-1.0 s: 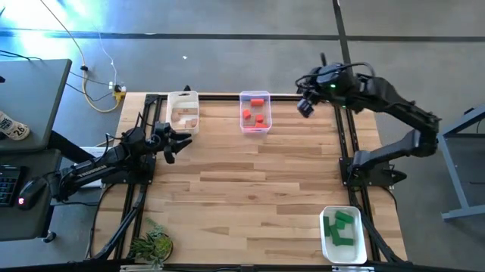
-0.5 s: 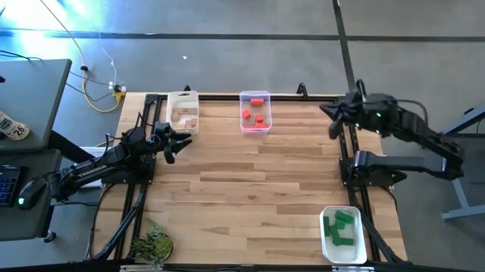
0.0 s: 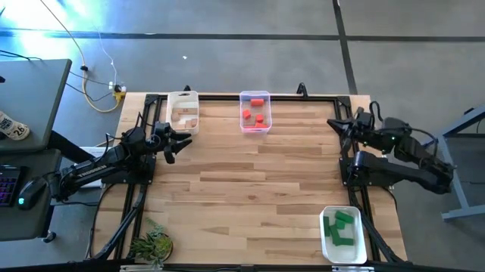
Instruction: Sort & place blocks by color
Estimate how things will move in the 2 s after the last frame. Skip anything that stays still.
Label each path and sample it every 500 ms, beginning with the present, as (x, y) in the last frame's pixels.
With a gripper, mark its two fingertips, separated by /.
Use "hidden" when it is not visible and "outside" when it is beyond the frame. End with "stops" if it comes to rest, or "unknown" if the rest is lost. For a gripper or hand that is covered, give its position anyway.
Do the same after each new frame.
robot's right gripper: (326, 120)/(326, 120) (312, 130)/(312, 130) (306, 137)/(306, 137) stops

